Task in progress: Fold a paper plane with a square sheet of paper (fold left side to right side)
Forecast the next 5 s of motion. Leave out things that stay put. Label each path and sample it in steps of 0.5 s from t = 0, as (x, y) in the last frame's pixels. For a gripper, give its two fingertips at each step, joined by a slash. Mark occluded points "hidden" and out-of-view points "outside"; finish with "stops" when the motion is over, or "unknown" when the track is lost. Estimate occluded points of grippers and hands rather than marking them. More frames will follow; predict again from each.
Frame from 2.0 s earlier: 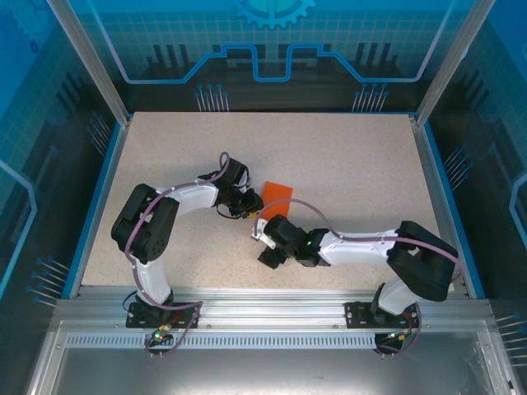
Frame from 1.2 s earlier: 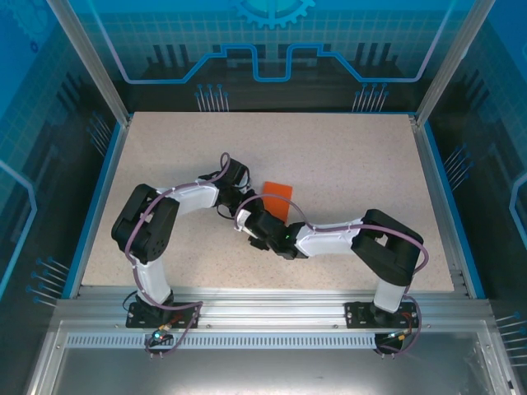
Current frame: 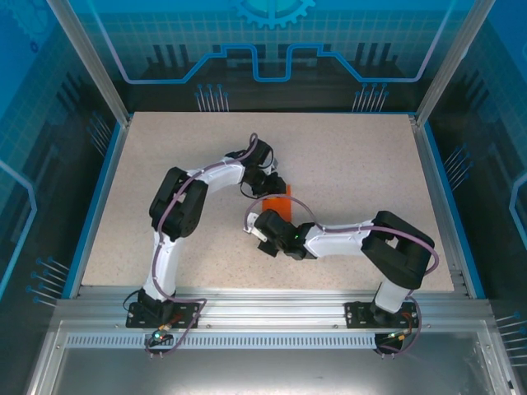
robot's right gripper: (264, 233)/(264, 233) (270, 227)/(270, 227) (282, 216)/(282, 216) (285, 210)/(285, 210) (290, 212)/(290, 212) (291, 215)/(291, 215) (292, 213)/(292, 213) (292, 214)/(292, 214) (291, 214)/(291, 214) stops

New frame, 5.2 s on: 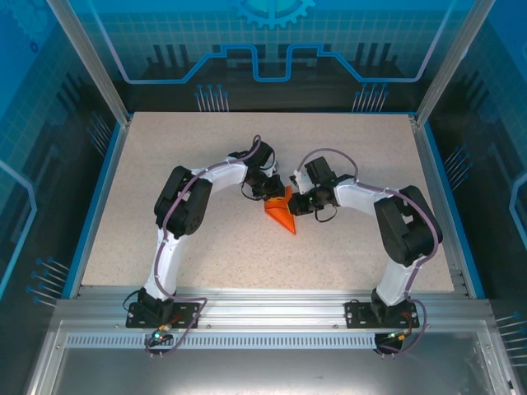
robot's left gripper: (279, 199)/(282, 198) (279, 199)/(282, 198) (279, 199)/(282, 198) (279, 199)/(282, 198) (279, 199)/(282, 198) (268, 192)/(275, 190) (273, 210)/(279, 208) (278, 214)/(282, 212) (276, 215)/(281, 214) stops

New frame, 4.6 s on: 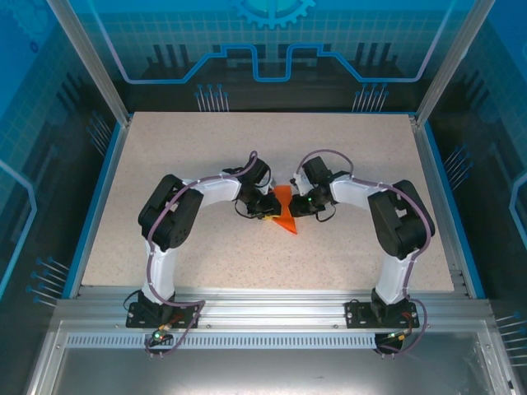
robot's left gripper: (274, 218)/(279, 217) (275, 218)/(279, 217) (274, 218)/(279, 217) (274, 218)/(278, 217) (277, 220)/(280, 219) (277, 220)/(280, 219) (277, 220)/(280, 219) (276, 218)/(281, 217) (283, 225)/(287, 224) (286, 230)/(289, 229) (282, 228)/(285, 227)
robot's right gripper: (292, 213)/(295, 213) (287, 221)/(292, 221) (283, 230)/(288, 230) (287, 234)/(291, 234) (291, 240)/(295, 240) (301, 245)/(305, 245) (291, 236)/(293, 236) stops

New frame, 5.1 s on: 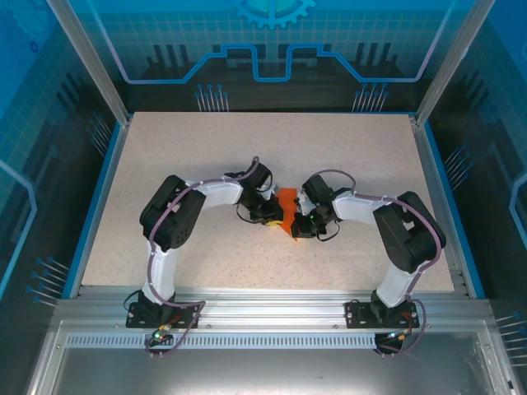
robot's left gripper: (278, 223)/(281, 222) (266, 210)/(269, 209) (241, 204)/(252, 199) (260, 221)/(274, 216) (274, 211)/(281, 209) (278, 210)/(282, 209) (278, 210)/(283, 208) (276, 211)/(282, 209) (263, 207)/(277, 203) (254, 198)/(269, 191) (272, 219)/(278, 216)
robot's right gripper: (294, 237)/(295, 237) (293, 237)/(295, 237) (294, 220)/(302, 219) (293, 218)/(302, 217) (295, 217)/(304, 216) (288, 228)/(298, 222) (286, 231)/(297, 224) (289, 228)/(296, 223) (288, 223)/(290, 222) (288, 227)/(290, 226) (294, 229)/(295, 228)

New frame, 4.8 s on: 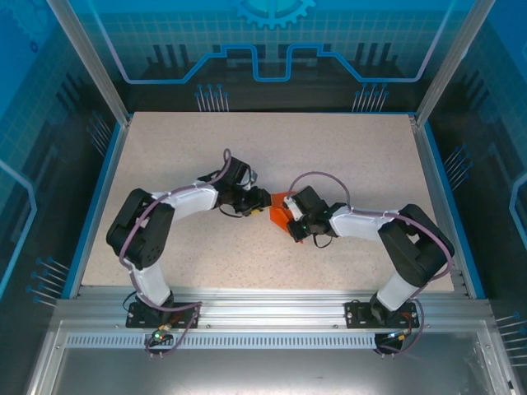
robot's left gripper: (262, 210)/(270, 206) (276, 216)/(280, 214) (281, 213)/(286, 212) (282, 214)/(286, 212) (282, 214)/(286, 212) (280, 216)/(283, 215) (279, 221)/(281, 220) stops
robot's right gripper: (291, 229)/(293, 228) (295, 228)/(296, 228) (296, 228)/(296, 228) (291, 222)/(298, 221) (292, 220)/(294, 219) (294, 219)/(294, 219) (293, 219)/(293, 219) (295, 217)/(295, 217) (297, 217)/(297, 217) stops

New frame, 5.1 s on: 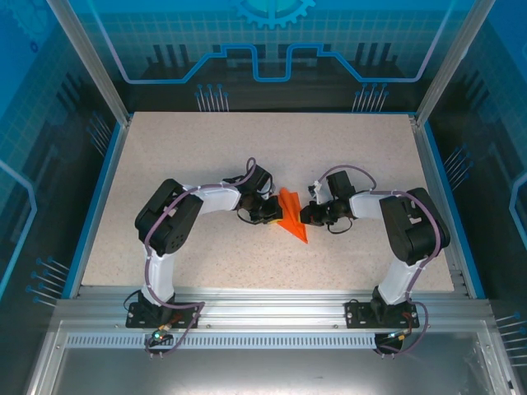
robot's left gripper: (279, 220)/(281, 220) (279, 220)/(281, 220) (279, 220)/(281, 220) (279, 220)/(281, 220) (279, 213)/(284, 211) (290, 204)/(294, 202) (294, 210)/(297, 208) stops
robot's right gripper: (299, 220)/(299, 220) (299, 219)/(299, 219) (299, 218)/(300, 219) (299, 219)/(300, 219) (299, 219)/(300, 219) (299, 219)/(300, 219) (299, 219)/(300, 219) (297, 218)/(301, 219) (299, 217)/(304, 218) (295, 225)/(300, 226) (298, 231)/(302, 232)

